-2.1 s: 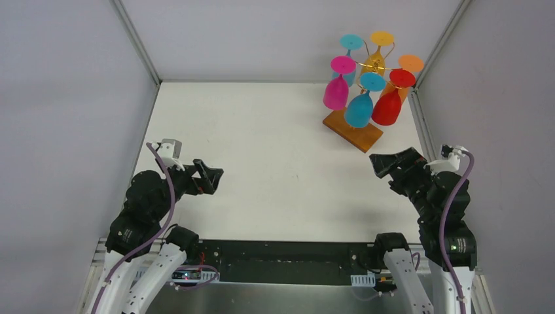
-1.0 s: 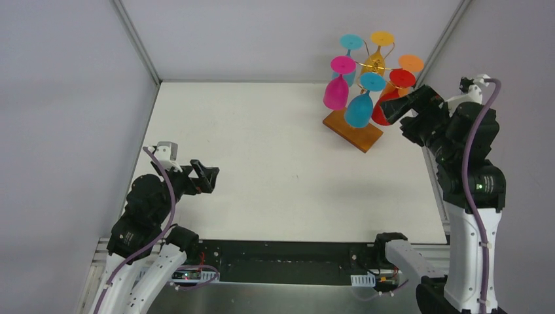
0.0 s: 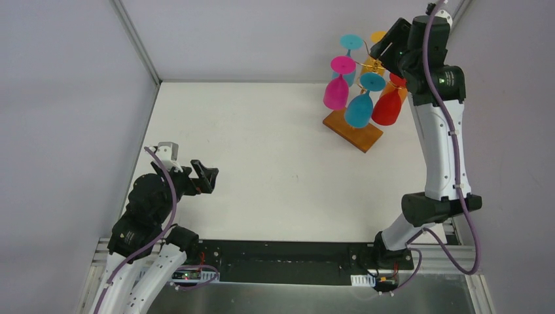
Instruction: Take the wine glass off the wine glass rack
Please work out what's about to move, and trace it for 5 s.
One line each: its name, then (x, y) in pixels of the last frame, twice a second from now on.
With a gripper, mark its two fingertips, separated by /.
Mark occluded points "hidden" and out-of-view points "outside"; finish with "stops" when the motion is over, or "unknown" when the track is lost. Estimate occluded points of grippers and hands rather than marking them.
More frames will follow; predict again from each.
pink wine glass: (338, 85) (338, 85) (338, 85) (338, 85) (340, 86) (341, 87) (343, 88) (342, 90) (338, 94) (336, 96) (335, 98)
teal wine glass: (346, 62) (346, 62) (346, 62) (346, 63) (345, 63) (345, 63) (344, 63) (340, 64) (335, 67) (330, 69) (327, 72)
yellow wine glass: (376, 58) (376, 58) (376, 58) (375, 58) (374, 58) (374, 58) (372, 58) (367, 55) (360, 54) (354, 54) (351, 57)
orange wine glass: (401, 82) hidden hidden (401, 82) (401, 81) (401, 81) (400, 79) (398, 73) (393, 71) hidden hidden
robot's right gripper: (376, 48)/(391, 58) (372, 51)/(388, 58) (371, 55)/(384, 60) (374, 55)/(384, 60) (374, 58)/(382, 62) (379, 59)/(381, 61) (380, 60)/(380, 60) (379, 57)/(379, 57) (373, 57)/(373, 57) (371, 58)/(371, 58) (370, 61)/(370, 61)

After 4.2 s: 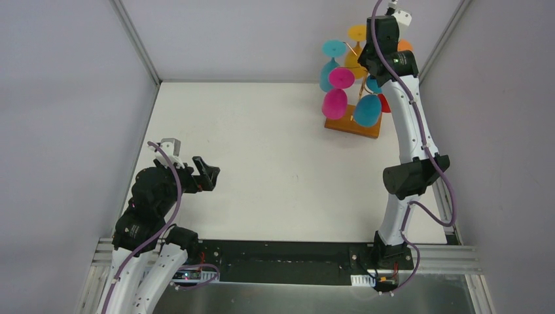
gold wine glass rack with wooden base: (362, 94) (358, 96) (355, 98) (350, 99) (339, 100) (324, 104) (312, 109) (300, 115) (296, 119) (296, 123) (295, 124)
blue wine glass: (370, 103) (369, 105) (367, 106) (363, 107) (354, 108) (342, 111) (331, 116) (319, 122) (315, 126) (317, 130) (315, 132)
pink wine glass: (336, 95) (335, 97) (334, 99) (331, 101) (320, 104) (308, 110) (297, 118) (285, 126) (280, 132) (281, 136) (280, 139)
teal wine glass: (332, 68) (329, 71) (326, 74) (320, 76) (308, 79) (291, 85) (277, 93) (263, 101) (257, 107) (257, 111) (257, 114)
yellow wine glass: (356, 53) (353, 56) (349, 58) (343, 59) (329, 60) (311, 65) (295, 70) (280, 76) (273, 81) (273, 85) (272, 88)
orange wine glass: (391, 69) hidden hidden hidden (364, 76) (347, 80) (333, 83) (319, 87) (312, 90) (312, 91) (310, 94)
red wine glass: (393, 88) (391, 91) (389, 93) (384, 94) (374, 92) (360, 94) (347, 97) (334, 100) (328, 103) (328, 105) (327, 107)
robot's right gripper: (371, 58)/(371, 58) (371, 59)/(371, 59) (369, 62)/(369, 62) (363, 62)/(363, 62) (350, 62)/(350, 62) (330, 66)/(330, 66) (313, 72)/(313, 72) (300, 77)/(300, 77) (299, 80)/(299, 80) (297, 85)/(297, 85) (296, 88)/(296, 88)

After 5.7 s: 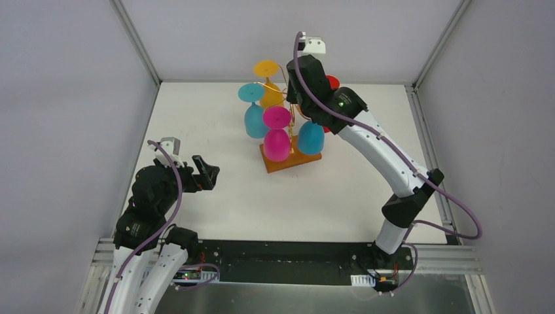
robot's right gripper: (295, 85)/(297, 85) (297, 74)/(307, 75) (304, 75)/(319, 77) (314, 87)/(334, 90) (329, 103)/(348, 109) (326, 117)/(340, 125) (327, 107)/(334, 115) (328, 104)/(332, 111) (325, 106)/(328, 112) (326, 107)/(326, 107) (329, 110)/(329, 110)

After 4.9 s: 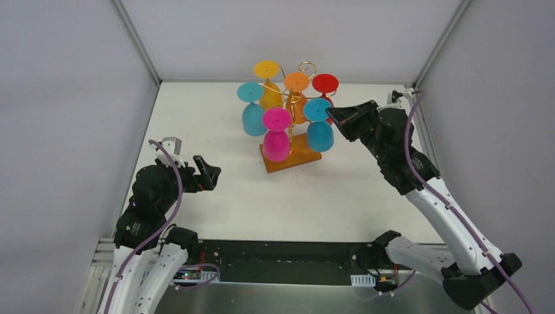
blue wine glass: (319, 128) (315, 129) (309, 124) (310, 120) (318, 118) (326, 131) (331, 147) (314, 171) (294, 193) (286, 200) (280, 197)
robot's left gripper: (195, 167)/(220, 167) (195, 167)/(220, 167) (195, 167)/(219, 167) (195, 167)/(219, 167) (195, 167)/(219, 167) (204, 169)/(226, 171) (226, 179)/(241, 176) (240, 189)/(246, 178) (259, 205)/(266, 192) (271, 217)/(277, 205) (277, 221)/(282, 212)
robot's right gripper: (329, 109)/(329, 109) (323, 114)/(323, 114) (315, 108)/(315, 108) (319, 100)/(319, 100) (328, 98)/(328, 98) (343, 110)/(343, 110) (344, 134)/(344, 134) (322, 161)/(322, 161) (295, 196)/(295, 196) (283, 219)/(283, 219) (274, 223)/(274, 223)

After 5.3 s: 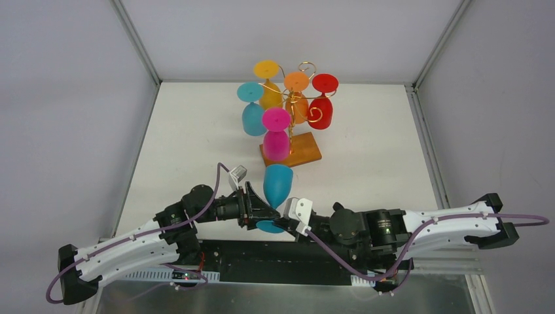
blue wine glass: (277, 196) (276, 197) (276, 200) (277, 211) (273, 221) (271, 224) (271, 225) (271, 226) (283, 219) (310, 197) (350, 160)
robot's left gripper: (276, 220)/(280, 214) (279, 217)/(279, 217) (278, 220)/(279, 220) (274, 236)/(274, 236) (266, 245)/(266, 246) (263, 248)/(263, 249) (262, 249)/(262, 250) (262, 250)/(261, 250) (260, 242)/(257, 255) (253, 225)/(257, 240) (241, 216)/(249, 231)
robot's right gripper: (273, 222)/(273, 222) (270, 225)/(270, 225) (272, 233)/(275, 220) (293, 206)/(302, 191) (300, 186)/(311, 179) (289, 206)/(295, 199) (285, 214)/(287, 210) (284, 216)/(284, 216) (288, 217)/(288, 217) (311, 192)/(311, 192) (346, 153)/(346, 153)

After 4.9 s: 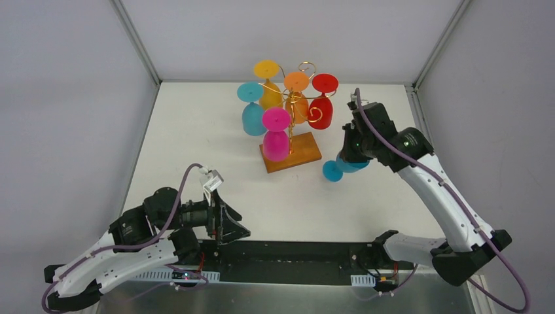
blue wine glass: (346, 164) (369, 134) (372, 118) (369, 114) stops
robot's left gripper: (242, 217)/(250, 232) (229, 206)/(241, 222) (228, 203)/(240, 220) (229, 202)/(243, 218) (229, 202)/(243, 217) (230, 201)/(243, 217) (229, 198)/(243, 214) (237, 182)/(254, 194) (254, 150)/(273, 153) (265, 136)/(278, 130) (265, 125)/(272, 119)
robot's right gripper: (343, 155)/(343, 155) (369, 120)/(369, 120) (366, 109)/(366, 109) (363, 101)/(363, 101) (361, 106)/(361, 106) (357, 107)/(362, 108) (362, 102)/(371, 104) (374, 87)/(386, 92) (366, 105)/(380, 111) (370, 115)/(383, 121) (369, 123)/(381, 128)

